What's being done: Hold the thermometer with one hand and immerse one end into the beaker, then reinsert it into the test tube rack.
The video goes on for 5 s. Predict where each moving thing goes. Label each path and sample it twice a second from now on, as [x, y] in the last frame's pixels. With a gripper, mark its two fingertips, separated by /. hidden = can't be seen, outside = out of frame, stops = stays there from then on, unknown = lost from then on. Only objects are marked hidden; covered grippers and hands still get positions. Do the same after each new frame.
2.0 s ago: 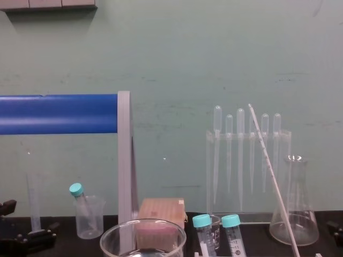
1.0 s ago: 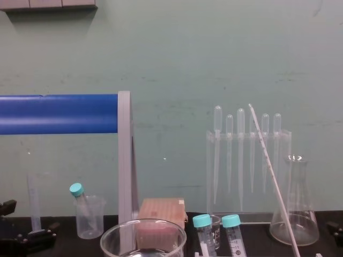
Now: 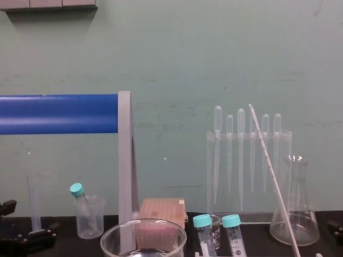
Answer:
right gripper: [330, 226]/[342, 205] [324, 152]/[342, 145] [289, 96]/[325, 101] [255, 111]/[293, 115] [239, 135]/[275, 137] [236, 143]/[268, 145] [235, 148]/[266, 149] [235, 148]/[266, 149] [240, 148]/[264, 149] [245, 146]/[262, 147] [251, 143]/[259, 144]

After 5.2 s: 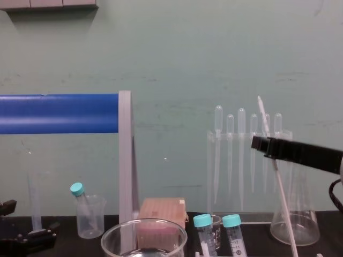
glass thermometer with red bulb: [282, 197] [277, 136] [251, 74] [196, 59] [163, 87] [143, 117] [141, 132] [137, 151] [137, 159] [136, 167] [136, 167]
right gripper: [254, 142]/[258, 143] [256, 76]/[260, 77] [233, 13]/[237, 13] [184, 0]/[188, 0] [144, 17]/[147, 17] [115, 38]/[119, 38] [115, 64]/[119, 61] [111, 85]/[114, 82] [109, 95]/[113, 92] [108, 104]/[111, 102] [108, 104]/[111, 102]

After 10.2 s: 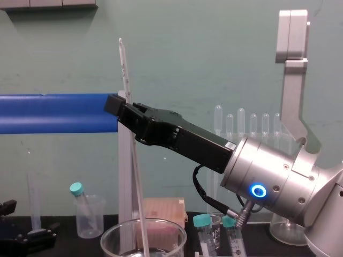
glass thermometer with red bulb: [136, 167] [134, 155] [145, 80] [222, 48] [269, 62] [284, 97] [298, 131] [299, 158] [291, 178] [289, 188] [292, 193]
right gripper: [108, 104]/[111, 102] [108, 91]/[111, 88] [119, 17]/[123, 17] [199, 0]/[203, 0] [246, 16]/[251, 15] [260, 41]/[265, 40] [275, 67]/[280, 65] [273, 93]/[279, 89] [264, 114]/[270, 110] [261, 125]/[267, 122] [263, 132]/[269, 128]

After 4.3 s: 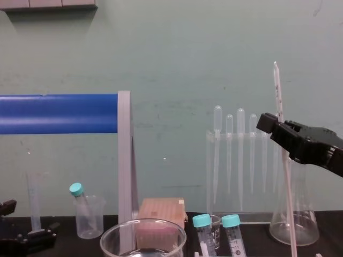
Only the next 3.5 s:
glass thermometer with red bulb: [288, 186] [291, 191] [293, 194] [292, 194] [282, 197] [270, 201] stops
right gripper: [260, 123]/[266, 119] [262, 129]/[268, 126] [264, 133]/[270, 130] [261, 132]/[270, 129] [255, 132]/[274, 128] [248, 133]/[277, 127] [280, 128]/[314, 123] [306, 124]/[342, 120]

